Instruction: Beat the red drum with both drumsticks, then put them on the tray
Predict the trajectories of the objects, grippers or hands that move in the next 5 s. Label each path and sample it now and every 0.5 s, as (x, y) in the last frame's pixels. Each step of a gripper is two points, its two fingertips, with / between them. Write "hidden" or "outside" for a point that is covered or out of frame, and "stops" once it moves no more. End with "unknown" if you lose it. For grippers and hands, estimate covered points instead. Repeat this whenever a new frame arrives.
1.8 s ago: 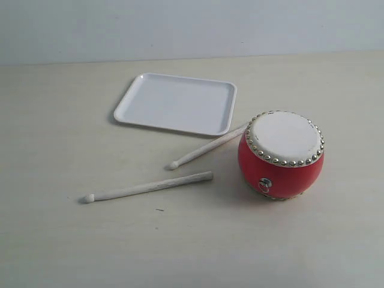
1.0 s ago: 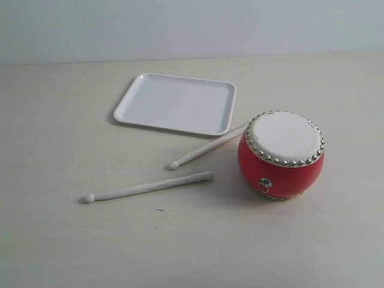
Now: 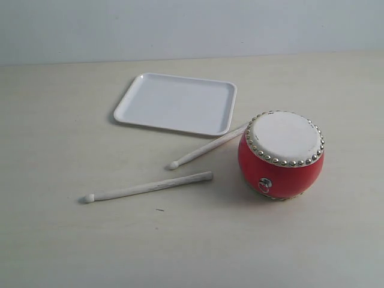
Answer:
robot's right gripper: outside outside outside outside outside (322, 23)/(322, 23) (206, 119)/(206, 119) (195, 185)/(191, 169) (189, 190)/(184, 172) (189, 190)/(183, 172) (184, 187)/(180, 169)

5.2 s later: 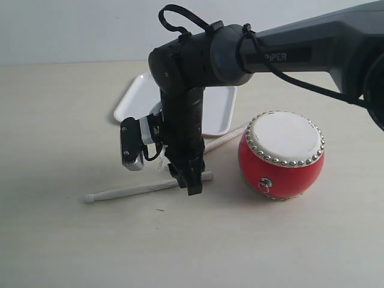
wooden drumstick with grey grain: (149, 187) (149, 187) (146, 187) (86, 87) (83, 64) (93, 60) (100, 57) (93, 55) (90, 49) (90, 46) (91, 44)
robot's left gripper: outside outside outside outside outside outside outside outside (60, 59)/(73, 61) (90, 54)/(105, 56) (84, 45)/(102, 42)
robot's right gripper: (186, 188)/(181, 170) (188, 195)/(185, 178) (185, 191)/(184, 182) (134, 123)/(136, 113) (140, 113)/(143, 106) (130, 103)/(133, 97) (129, 103)/(132, 96) (110, 101)/(114, 97) (106, 99)/(111, 96) (108, 93)/(114, 90) (106, 92)/(112, 89)

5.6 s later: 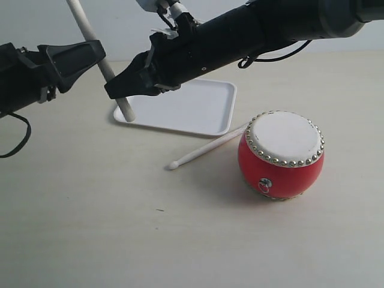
wooden drumstick with grey grain: (92, 42) (90, 45) (89, 45) (90, 45) (76, 45) (58, 46) (41, 47) (28, 47) (17, 46) stops
robot's left gripper: (90, 56)/(107, 51) (102, 64)/(115, 57) (111, 61)/(115, 57) (113, 59)/(116, 57) (113, 58)/(115, 55) (99, 56)/(103, 55) (55, 77)/(63, 78) (28, 78)/(37, 79) (25, 73)/(35, 74) (25, 73)/(35, 74) (28, 74)/(38, 74)
robot's right gripper: (106, 92)/(111, 90) (102, 93)/(107, 90) (102, 92)/(108, 89) (103, 92)/(108, 89) (100, 88)/(106, 86) (97, 53)/(128, 40) (171, 9)/outside (202, 65)/(208, 39) (209, 111)/(205, 91) (222, 139)/(214, 121) (207, 160)/(197, 143)

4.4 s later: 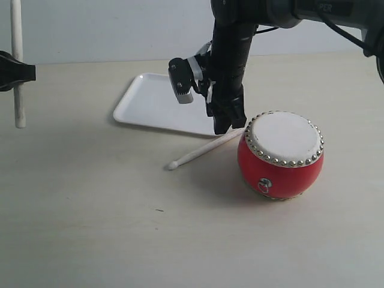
wooden drumstick with grey grain: (17, 46) (19, 47) (22, 47) (22, 47) (22, 47) (22, 47) (22, 47) (52, 53) (114, 60) (54, 39) (145, 123)
pale wooden drumstick: (216, 143) (216, 143) (216, 143) (216, 144) (212, 138) (198, 116) (185, 95) (231, 46) (301, 37) (353, 48) (359, 123)
robot's left gripper: (25, 73)/(35, 74) (27, 74)/(36, 74) (30, 74)/(39, 75) (31, 74)/(40, 75) (31, 74)/(40, 75) (31, 74)/(40, 75) (31, 74)/(40, 75) (46, 76)/(55, 77) (118, 82)/(127, 86) (44, 21)/(57, 27) (139, 138)/(148, 146)
robot's right gripper: (220, 135)/(213, 117) (214, 158)/(206, 141) (216, 154)/(208, 138) (218, 152)/(210, 136) (220, 158)/(213, 143) (219, 158)/(214, 148) (190, 127)/(187, 119) (208, 24)/(214, 18) (276, 23)/(285, 20) (341, 31)/(352, 26) (351, 137)/(361, 131)

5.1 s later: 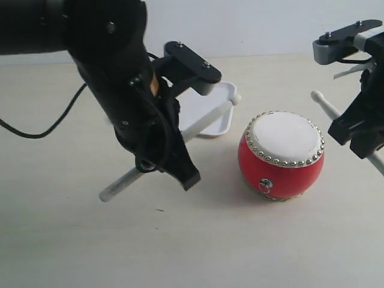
wooden drumstick with grey grain: (173, 146) (202, 159) (205, 146) (204, 130) (211, 121) (215, 106) (216, 106) (207, 169) (224, 88) (222, 84) (221, 80)
pale wooden drumstick: (359, 141) (362, 167) (358, 162) (351, 156) (345, 176) (347, 188) (349, 190) (355, 157) (344, 208) (340, 212) (337, 215)
robot's left gripper: (159, 158)/(167, 167) (193, 173)/(200, 182) (196, 156)/(204, 165) (188, 133)/(197, 143) (192, 169)/(200, 178) (192, 143)/(201, 153) (204, 134)/(214, 143) (194, 187)/(201, 196) (207, 118)/(217, 127) (191, 200)/(197, 209) (206, 115)/(215, 124)
robot's right gripper: (356, 152)/(366, 147) (362, 188)/(372, 183) (353, 176)/(363, 172) (342, 177)/(352, 173) (340, 148)/(350, 144) (339, 189)/(348, 185) (339, 168)/(348, 164) (343, 156)/(353, 151) (333, 205)/(342, 200) (353, 149)/(364, 144) (325, 201)/(334, 198)

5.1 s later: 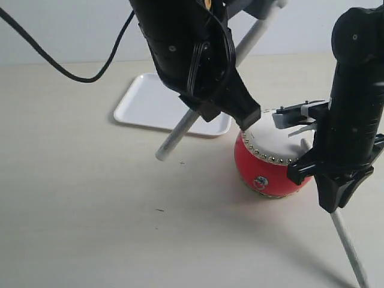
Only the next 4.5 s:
wooden drumstick with grey grain: (221, 79) (204, 179) (197, 92) (135, 54) (91, 48) (48, 42) (39, 39) (39, 37) stops
pale wooden drumstick: (336, 216) (355, 135) (345, 81) (307, 39) (259, 49) (211, 60) (196, 61) (191, 61) (183, 61) (180, 72)
robot's left gripper: (204, 107)/(214, 117) (192, 193)/(198, 203) (183, 114)/(191, 124) (129, 88)/(138, 94) (76, 82)/(85, 87) (48, 66)/(59, 71) (49, 66)/(59, 71) (50, 62)/(60, 67) stops
robot's right gripper: (326, 210)/(335, 206) (347, 137)/(358, 132) (337, 92)/(348, 88) (301, 39)/(310, 35) (239, 9)/(247, 5) (201, 59)/(205, 53) (203, 81)/(207, 75) (200, 77)/(203, 71) (179, 63)/(182, 56) (182, 79)/(185, 72)

